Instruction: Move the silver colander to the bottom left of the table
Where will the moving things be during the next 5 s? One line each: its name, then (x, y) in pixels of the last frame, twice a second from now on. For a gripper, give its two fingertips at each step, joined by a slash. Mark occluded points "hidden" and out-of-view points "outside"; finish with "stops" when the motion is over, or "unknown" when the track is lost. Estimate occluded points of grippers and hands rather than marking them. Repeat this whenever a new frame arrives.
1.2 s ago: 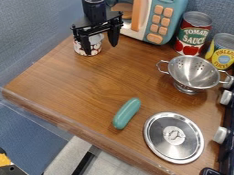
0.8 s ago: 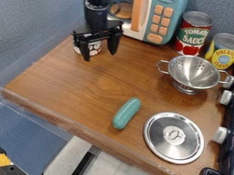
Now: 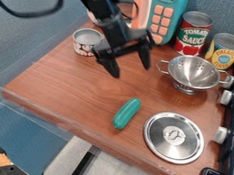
silver colander: (194, 74) (194, 74) (194, 74) (194, 74) (197, 75) (186, 65) (149, 42) (96, 35) (55, 53) (43, 64) (44, 68)
black robot gripper: (117, 77)/(147, 69) (137, 87)/(167, 80) (152, 85)/(182, 79) (162, 87)/(186, 81) (170, 89)/(183, 85) (162, 76)/(170, 74) (124, 54)/(132, 49) (70, 48)/(77, 42) (31, 66)/(38, 61) (20, 79)/(28, 74) (22, 88)/(37, 79)

